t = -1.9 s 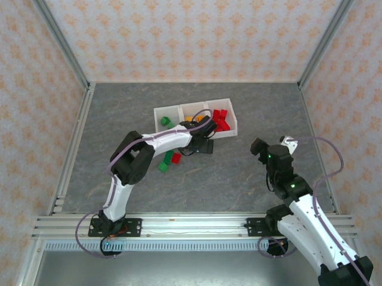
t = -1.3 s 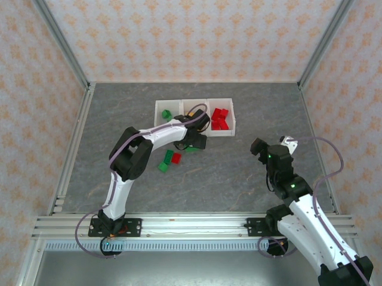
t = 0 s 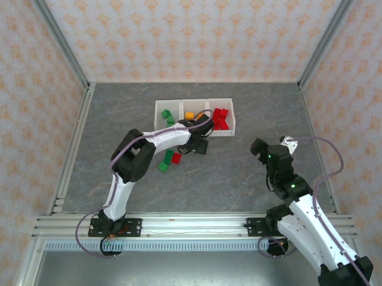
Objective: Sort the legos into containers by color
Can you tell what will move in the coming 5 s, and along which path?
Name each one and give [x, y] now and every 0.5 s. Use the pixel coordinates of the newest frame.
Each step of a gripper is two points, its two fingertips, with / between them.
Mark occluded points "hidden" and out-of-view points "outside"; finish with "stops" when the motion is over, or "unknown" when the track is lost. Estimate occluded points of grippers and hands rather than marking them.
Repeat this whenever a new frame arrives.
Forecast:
long green lego brick: [194, 148] [195, 146] [197, 145] [197, 143] hidden hidden hidden hidden hidden [171, 109] [171, 109]
robot's left gripper: [187, 146]/[200, 149] [185, 142]/[204, 143] [188, 141]/[207, 138] [187, 141]/[204, 136] [188, 144]/[202, 140] [187, 144]/[199, 142] [172, 127]/[185, 127] [152, 112]/[163, 110] [159, 105]/[171, 103] [157, 103]/[172, 102] [150, 107]/[170, 106]

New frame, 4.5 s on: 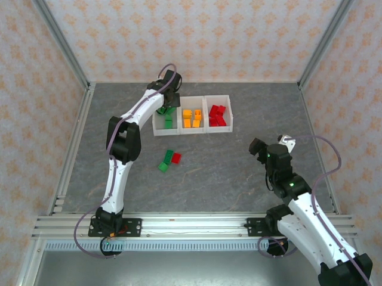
red lego brick: [176, 158] [176, 158] [176, 158] hidden hidden [188, 155] [188, 155] hidden hidden hidden hidden
robot's left gripper: [157, 103]/[172, 102] [151, 107]/[170, 106] [160, 134]/[181, 136] [172, 155]/[186, 157] [179, 159]/[192, 160] [194, 153]/[208, 155] [181, 150]/[202, 150] [185, 155]/[202, 153] [185, 154]/[195, 152] [187, 151]/[192, 150] [197, 106]/[202, 105]

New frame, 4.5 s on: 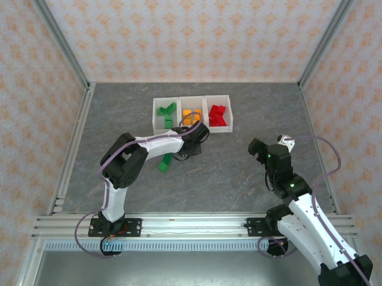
robot's left gripper: [187, 150]/[192, 149] [197, 106]/[202, 105] [206, 111]/[211, 110] [211, 110]/[224, 107] [197, 113]/[217, 112] [168, 138]/[189, 139] [160, 152]/[177, 155] [164, 156]/[172, 158] [169, 150]/[174, 150] [165, 107]/[170, 107] [164, 108]/[169, 107]

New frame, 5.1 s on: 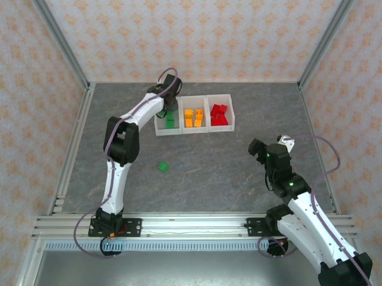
small square green lego brick: [163, 167] [163, 167] [163, 167] [163, 167] hidden hidden hidden hidden hidden hidden [163, 122]
robot's left gripper: [161, 106]/[168, 105] [155, 99]/[172, 98] [145, 120]/[165, 117] [145, 170]/[162, 159] [152, 177]/[162, 164] [159, 174]/[169, 163] [160, 173]/[165, 169] [157, 153]/[162, 150] [159, 91]/[164, 89] [159, 109]/[166, 108] [156, 106]/[170, 103]
robot's right gripper: [257, 141]/[277, 152] [256, 142]/[276, 152] [255, 142]/[274, 152] [248, 144]/[267, 152] [248, 142]/[267, 151] [249, 142]/[268, 151] [250, 142]/[269, 151] [251, 143]/[270, 152] stops

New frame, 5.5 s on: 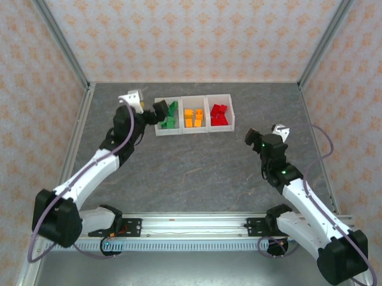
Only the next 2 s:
robot's left gripper: [143, 103]/[163, 100] [123, 121]/[144, 120] [111, 135]/[134, 131] [104, 142]/[126, 136] [103, 134]/[124, 128]
robot's right gripper: [254, 131]/[275, 140] [265, 134]/[285, 141] [260, 130]/[281, 136] stops

